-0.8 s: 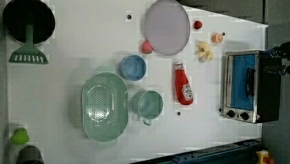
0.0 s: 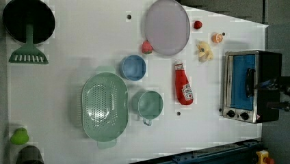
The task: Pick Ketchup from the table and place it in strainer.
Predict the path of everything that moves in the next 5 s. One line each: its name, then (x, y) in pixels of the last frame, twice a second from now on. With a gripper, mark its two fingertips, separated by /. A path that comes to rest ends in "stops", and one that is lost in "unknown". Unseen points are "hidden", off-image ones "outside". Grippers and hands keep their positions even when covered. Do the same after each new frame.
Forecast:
red ketchup bottle: (184, 85) (184, 85) (184, 85) (184, 85) (185, 85) (194, 83) (202, 82) (196, 87) (179, 94) (157, 102) (113, 112)
robot gripper: (255, 87)/(267, 105) (221, 95)/(236, 101) (205, 95)/(213, 96) (191, 92)/(200, 94) (181, 90)/(190, 91) (188, 88)/(198, 89) (196, 86)/(206, 88) (188, 91)/(199, 93) (170, 100)/(182, 102) (147, 109)/(160, 112) (103, 120)/(117, 124)

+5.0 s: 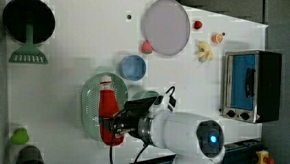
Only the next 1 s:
red ketchup bottle: (110, 113) (107, 111) (104, 108)
robot gripper: (100, 121)/(113, 125) (123, 97)/(135, 101) (147, 73)/(156, 76)

